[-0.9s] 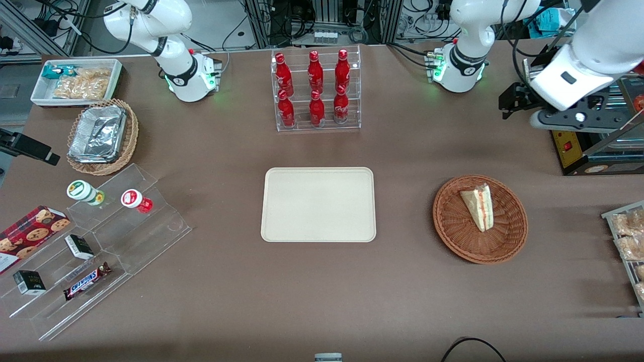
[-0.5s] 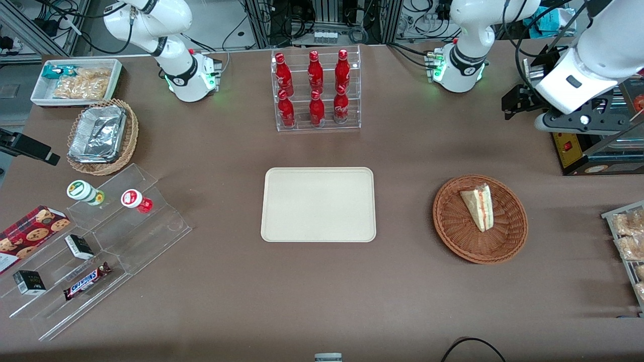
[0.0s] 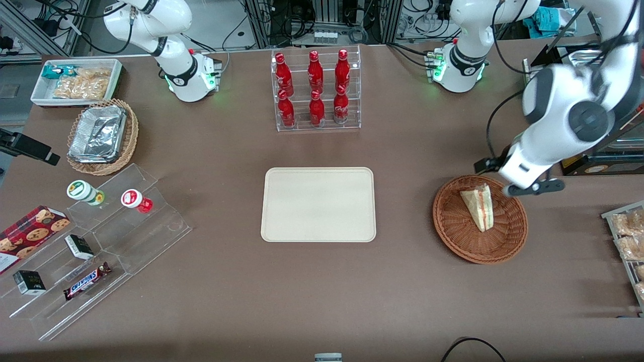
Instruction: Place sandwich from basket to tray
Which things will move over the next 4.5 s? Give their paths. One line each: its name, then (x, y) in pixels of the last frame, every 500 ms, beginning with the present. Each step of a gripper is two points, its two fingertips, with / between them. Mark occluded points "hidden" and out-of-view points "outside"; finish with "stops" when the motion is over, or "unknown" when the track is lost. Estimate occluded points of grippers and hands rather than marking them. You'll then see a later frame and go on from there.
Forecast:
wedge sandwich: (479, 206) (479, 206) (479, 206) (475, 217) (363, 210) (330, 209) stops
gripper: (481, 171)/(513, 167) (466, 190)/(491, 181) (469, 195)/(486, 188) (471, 202)/(476, 200) (365, 184)/(369, 184) (330, 189)/(334, 189) (321, 202)/(342, 199) (376, 193)/(409, 182) (484, 161)/(525, 158) (500, 120)/(545, 119)

